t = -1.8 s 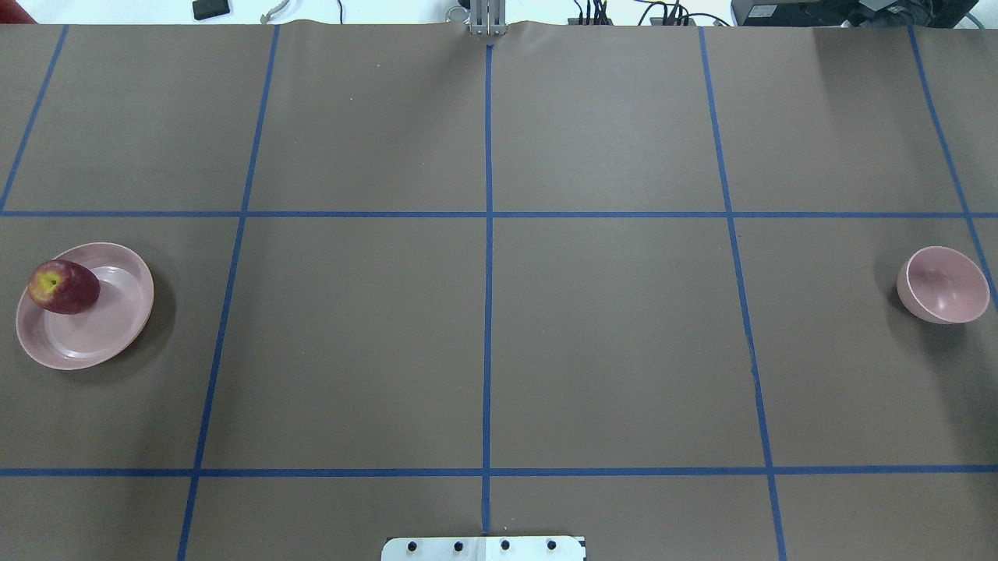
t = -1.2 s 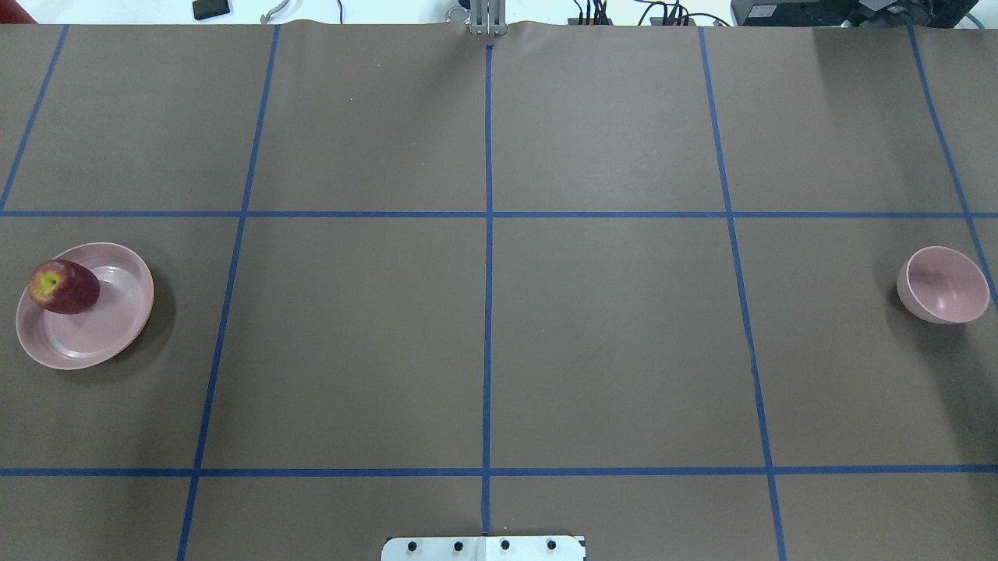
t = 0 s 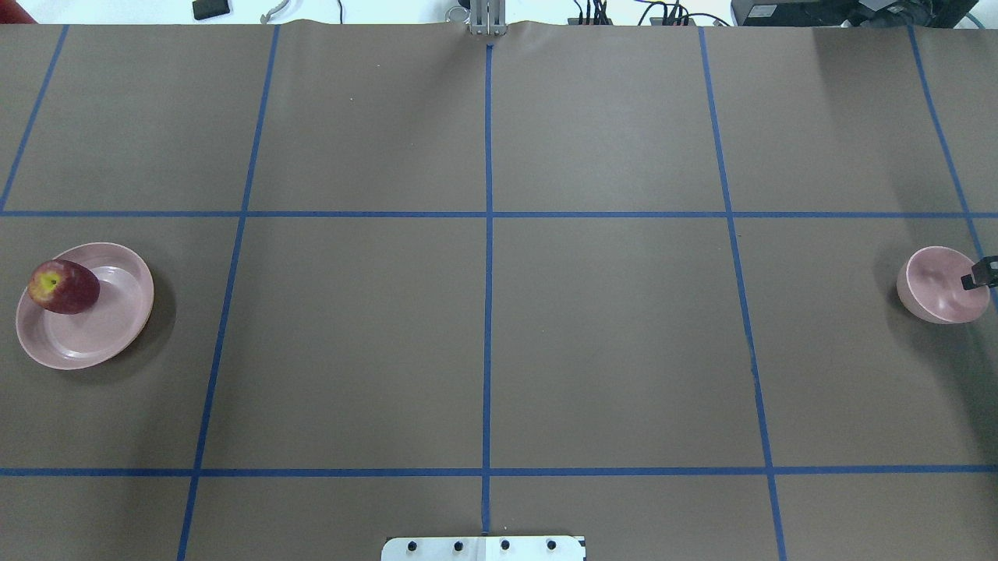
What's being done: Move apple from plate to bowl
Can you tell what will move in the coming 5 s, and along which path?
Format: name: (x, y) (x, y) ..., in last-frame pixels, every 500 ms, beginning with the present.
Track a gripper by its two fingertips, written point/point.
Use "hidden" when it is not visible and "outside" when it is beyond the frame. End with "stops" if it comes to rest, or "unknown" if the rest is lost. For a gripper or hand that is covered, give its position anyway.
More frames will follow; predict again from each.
pink bowl: (942, 285) (897, 257) (779, 202) (616, 221) (506, 272) (482, 300) stops
robot's left gripper: outside outside outside outside outside outside outside outside outside outside (1, 254)/(61, 260)
robot's right gripper: (959, 284)/(977, 284) (932, 256)/(934, 256) (803, 206)/(805, 207) (641, 226)/(643, 227) (544, 283)/(547, 284) (520, 309)/(523, 309) (511, 304)/(525, 307) (559, 203)/(612, 215) (764, 121)/(824, 119) (966, 163)/outside outside

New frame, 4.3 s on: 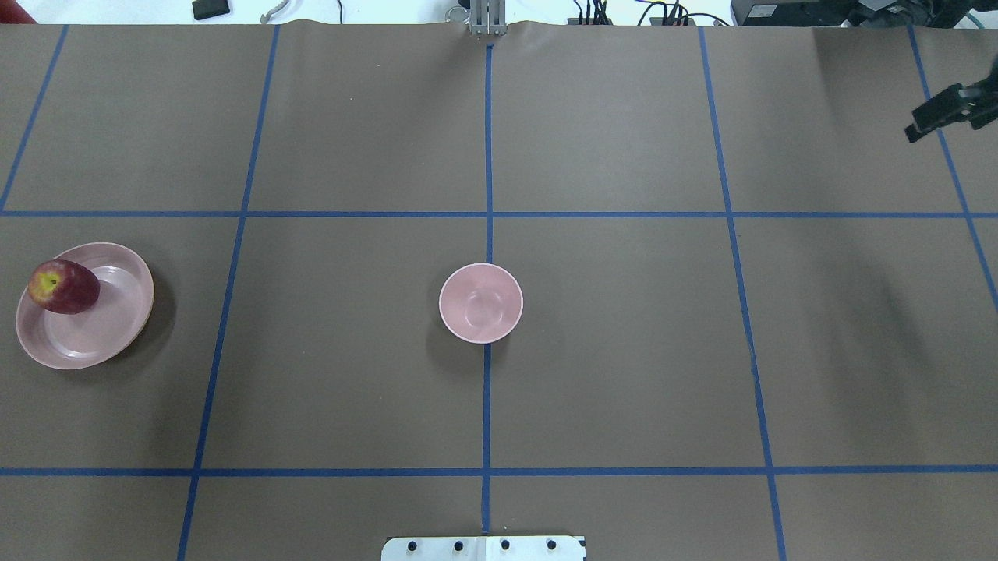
red apple: (64, 287) (64, 287) (64, 287) (64, 287) (64, 287) (64, 287) (69, 287) (104, 257) (143, 229) (247, 248) (359, 273)
robot's left gripper: outside outside/(34, 243) (29, 276)/(87, 284) (32, 278)/(89, 290) (44, 274)/(100, 285) (45, 280)/(99, 292) (55, 285)/(102, 296) (77, 266)/(124, 276) (192, 207)/(248, 212) (359, 244)/(415, 242) (440, 277)/(492, 273)
robot's right gripper: (906, 139)/(963, 127) outside outside stops

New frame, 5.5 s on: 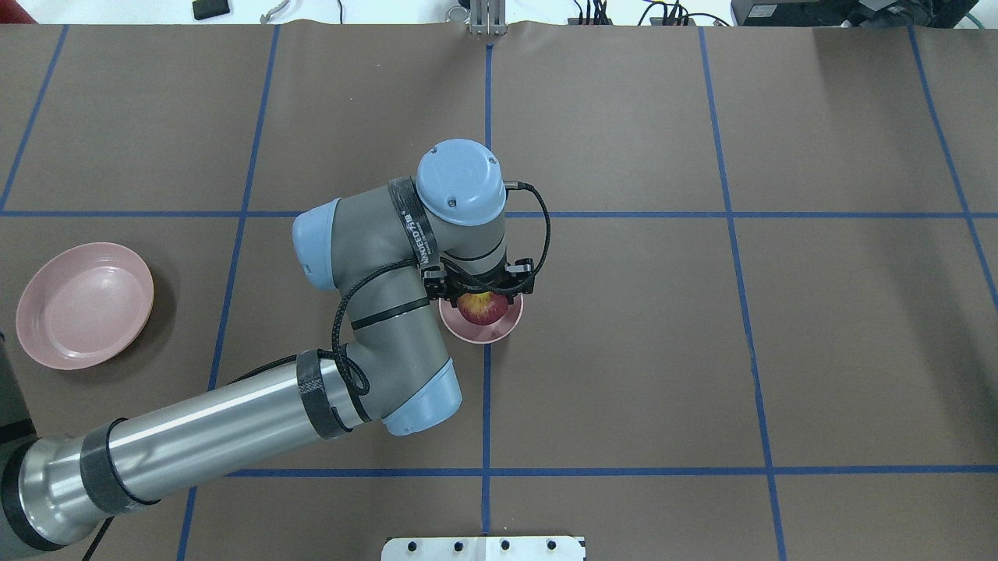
robot's left gripper: (458, 300)/(508, 297) (457, 306)/(515, 304) (450, 294)/(512, 292) (286, 242)/(352, 253) outside/(57, 178) outside outside outside stops

